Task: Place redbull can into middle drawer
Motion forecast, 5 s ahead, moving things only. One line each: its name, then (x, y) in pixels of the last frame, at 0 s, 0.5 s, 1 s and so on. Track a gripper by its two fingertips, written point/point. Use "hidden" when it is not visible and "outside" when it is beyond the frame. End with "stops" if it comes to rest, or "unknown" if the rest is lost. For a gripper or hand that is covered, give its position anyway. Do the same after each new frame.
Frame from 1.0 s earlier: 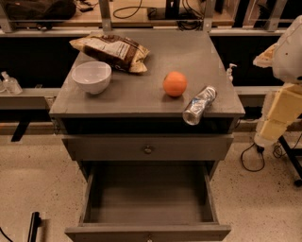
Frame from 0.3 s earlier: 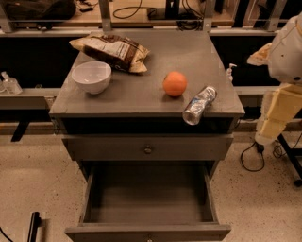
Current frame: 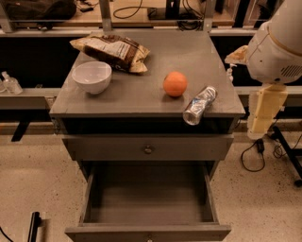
silver Red Bull can: (200, 105) (200, 105) (200, 105) (200, 105) (200, 105) (200, 105) (201, 109) (201, 109) (204, 112) (196, 128) (188, 143)
robot gripper with yellow fingers: (226, 60)/(253, 138) (200, 63)/(242, 129) (187, 69)/(236, 126) (181, 78)/(234, 126) (177, 84)/(230, 126) (183, 95)/(217, 123) (190, 104)/(208, 119) (189, 101)/(205, 120) (191, 101)/(202, 125) (185, 115)/(194, 140) (178, 129)/(185, 155)

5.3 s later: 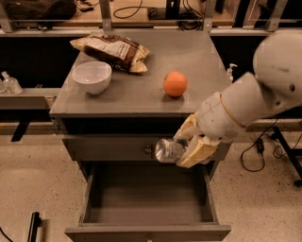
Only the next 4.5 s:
silver Red Bull can: (182, 153) (159, 170) (149, 178) (153, 179) (165, 185) (172, 194) (174, 196) (173, 195) (176, 195) (176, 193)
robot gripper with yellow fingers: (174, 139)/(179, 165) (155, 156)/(155, 181) (146, 165)/(142, 186) (150, 167)/(145, 186) (161, 173)/(157, 191) (169, 184)/(164, 200) (171, 186)/(166, 202) (171, 185)/(166, 200) (174, 186)/(168, 200) (174, 182)/(168, 198)

